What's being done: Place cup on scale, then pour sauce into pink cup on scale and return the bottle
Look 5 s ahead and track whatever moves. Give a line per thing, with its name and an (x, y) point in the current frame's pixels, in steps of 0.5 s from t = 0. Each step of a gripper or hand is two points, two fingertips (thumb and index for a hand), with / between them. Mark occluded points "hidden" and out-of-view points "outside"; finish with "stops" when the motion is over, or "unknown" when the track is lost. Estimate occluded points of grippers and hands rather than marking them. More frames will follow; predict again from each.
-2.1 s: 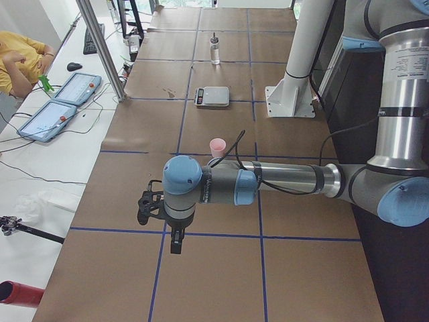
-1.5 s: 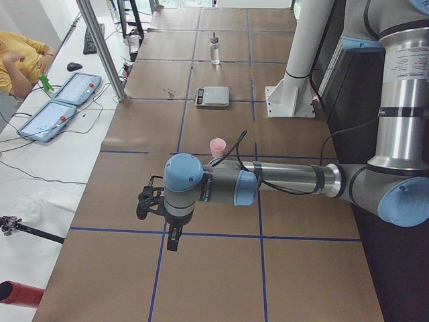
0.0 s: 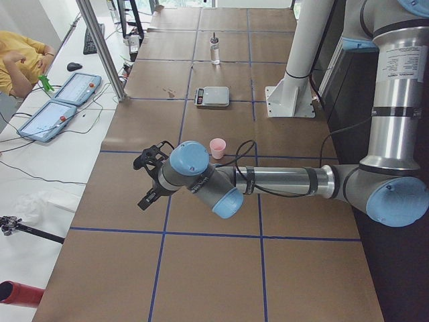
pink cup: (218, 148) hidden hidden hidden hidden hidden (217, 146) (214, 141) (211, 137) (206, 124) (205, 112)
left gripper: (141, 209)/(143, 203) (158, 191)/(160, 186) (174, 173)/(176, 169) (188, 163)/(190, 159) (197, 161)/(199, 157) (206, 159)/(209, 155) (211, 156)/(214, 152) (211, 152)/(213, 147) (210, 148)/(213, 143) (203, 135)/(206, 130) (202, 121)/(205, 117)

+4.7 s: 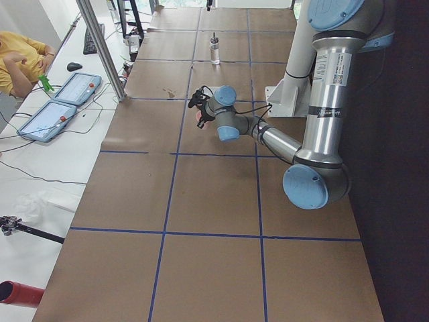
pink cup: (203, 118) (207, 107) (210, 96) (214, 85) (213, 86) (212, 88) stops
left gripper: (200, 128)/(202, 124) (204, 114)/(206, 111) (208, 100)/(210, 97) (212, 86)/(214, 83) (211, 87)/(213, 84) (210, 88)/(213, 85) (209, 89)/(212, 85) (208, 90)/(211, 87) (189, 115)/(190, 112) (171, 141)/(170, 136) (167, 176)/(164, 172)
human hand on the left: (23, 58)/(25, 63) (23, 58)/(25, 63) (23, 58)/(25, 63) (23, 58)/(25, 63) (23, 58)/(25, 63) (23, 58)/(25, 63) (23, 58)/(25, 63) (23, 58)/(25, 63) (16, 53)/(19, 57) (10, 48)/(14, 52) outside

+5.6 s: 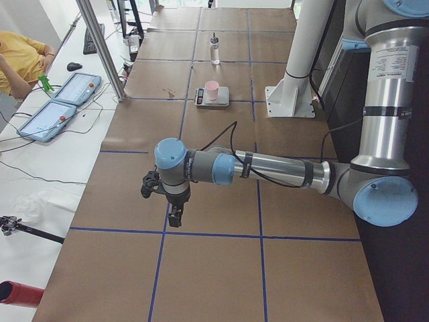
left gripper: (176, 227)/(173, 222) (179, 229)/(176, 224) (182, 231)/(178, 226) stops
right gripper: (209, 7)/(209, 5) (214, 14)/(215, 12) (220, 20)/(220, 18) (224, 30)/(224, 27) (227, 43)/(226, 38) (224, 48)/(223, 43) (222, 52)/(220, 47) (219, 55)/(217, 50) (216, 55)/(215, 51) (214, 56)/(213, 51) (212, 55)/(211, 50)
human hand on the left: outside outside outside (2, 46)/(0, 42) (6, 42)/(0, 40) (8, 42)/(1, 40) (10, 42)/(1, 39) stops
human hand on the right: (41, 65)/(44, 72) (41, 65)/(44, 72) (41, 65)/(44, 72) (41, 65)/(43, 72) (40, 65)/(43, 72) (40, 65)/(43, 72) (40, 65)/(43, 72) (34, 60)/(35, 64) (24, 51)/(22, 51) (14, 42)/(9, 38) (12, 40)/(7, 36)

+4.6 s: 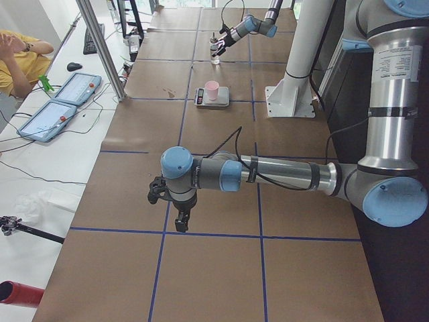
clear glass sauce bottle: (214, 50) (214, 50) (212, 48) (209, 45) (206, 42) (204, 42) (202, 43) (200, 43) (198, 45) (200, 49) (202, 52)
left gripper: (183, 232)/(180, 227) (183, 232)/(179, 227) (183, 233)/(179, 228) (184, 235)/(181, 230) (185, 237)/(182, 232) (185, 238)/(182, 233) (184, 239)/(181, 234) (184, 240)/(181, 235) stops
right gripper: (213, 56)/(212, 52) (212, 54)/(211, 50) (209, 52)/(209, 48) (206, 49)/(206, 45) (203, 46)/(203, 42) (201, 46)/(201, 42) (199, 47)/(199, 43) (197, 48)/(197, 43) (195, 51)/(195, 45) (198, 56)/(198, 47) (199, 59)/(199, 49)
human hand on the left: (11, 39)/(4, 34) (12, 39)/(4, 34) (11, 40)/(3, 36) (7, 45)/(2, 40) (3, 48)/(1, 43) (4, 46)/(1, 42) (4, 45)/(1, 40) (4, 43)/(1, 38) (10, 45)/(11, 43) (10, 45)/(8, 41) (9, 45)/(7, 41)
human hand on the right: (12, 40)/(7, 36) (12, 40)/(7, 36) (12, 42)/(7, 38) (10, 46)/(5, 45) (8, 50)/(3, 51) (7, 49)/(2, 50) (6, 48)/(1, 48) (5, 47)/(1, 47) (5, 45)/(1, 44) stops

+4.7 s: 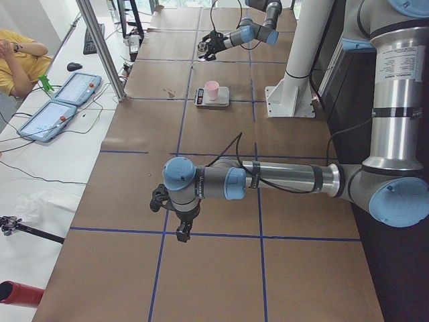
clear glass sauce bottle: (202, 50) (202, 53) (201, 57) stops
human hand on the left: (9, 44)/(7, 40) (9, 45)/(8, 42) (8, 46)/(9, 44) (7, 46)/(9, 46) (7, 47)/(7, 45) (6, 47)/(5, 44) (7, 48)/(6, 46) (8, 49)/(10, 48) stops

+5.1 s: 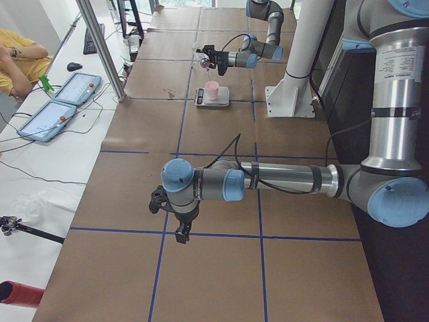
clear glass sauce bottle: (202, 58) (205, 61) (207, 64) (210, 61) (213, 54) (215, 50) stops
right gripper: (202, 64)/(197, 51) (203, 67)/(201, 56) (204, 70)/(205, 62) (206, 67)/(208, 61) (210, 59)/(211, 54) (211, 54)/(212, 49) stops
human hand on the left: (9, 49)/(11, 49) (8, 49)/(9, 48) (8, 48)/(7, 46) (13, 48)/(13, 47) (23, 46)/(28, 49) (24, 44)/(30, 49) (21, 42)/(29, 48) stops
human hand on the right: (5, 48)/(1, 46) (5, 48)/(1, 46) (6, 48)/(1, 46) (11, 47)/(7, 45) (22, 43)/(18, 44) (23, 41)/(20, 40) stops

